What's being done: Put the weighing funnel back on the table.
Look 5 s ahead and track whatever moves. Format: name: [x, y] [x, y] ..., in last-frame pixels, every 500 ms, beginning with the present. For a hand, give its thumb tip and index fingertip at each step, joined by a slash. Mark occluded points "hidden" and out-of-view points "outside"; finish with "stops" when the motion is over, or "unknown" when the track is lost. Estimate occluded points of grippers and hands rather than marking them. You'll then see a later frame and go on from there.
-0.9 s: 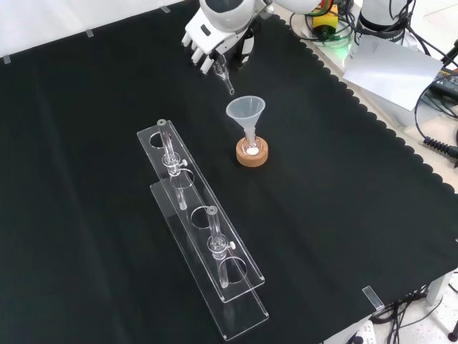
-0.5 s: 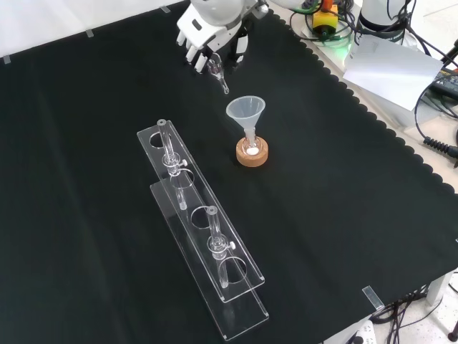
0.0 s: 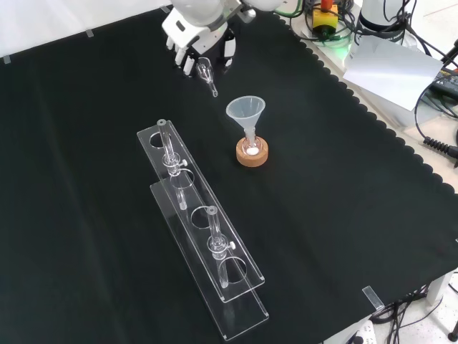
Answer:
glass weighing funnel: [206, 74] [198, 85] [192, 98] [191, 111] [190, 120] [188, 128] [185, 132] [185, 133] [183, 135] stops
white five-fingered robot hand: [224, 71]/[191, 77] [216, 83]/[183, 89] [210, 96]/[178, 102] [209, 109]/[176, 115] [207, 118]/[175, 124] [204, 126]/[173, 132] [203, 129]/[171, 135] [202, 131]/[170, 136] [200, 133]/[169, 138] stops

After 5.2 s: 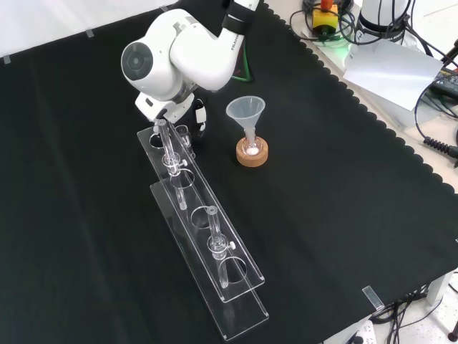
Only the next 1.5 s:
white five-fingered robot hand: [200, 135]/[168, 140] [198, 134]/[163, 137] [200, 129]/[159, 130] [201, 123]/[160, 125]

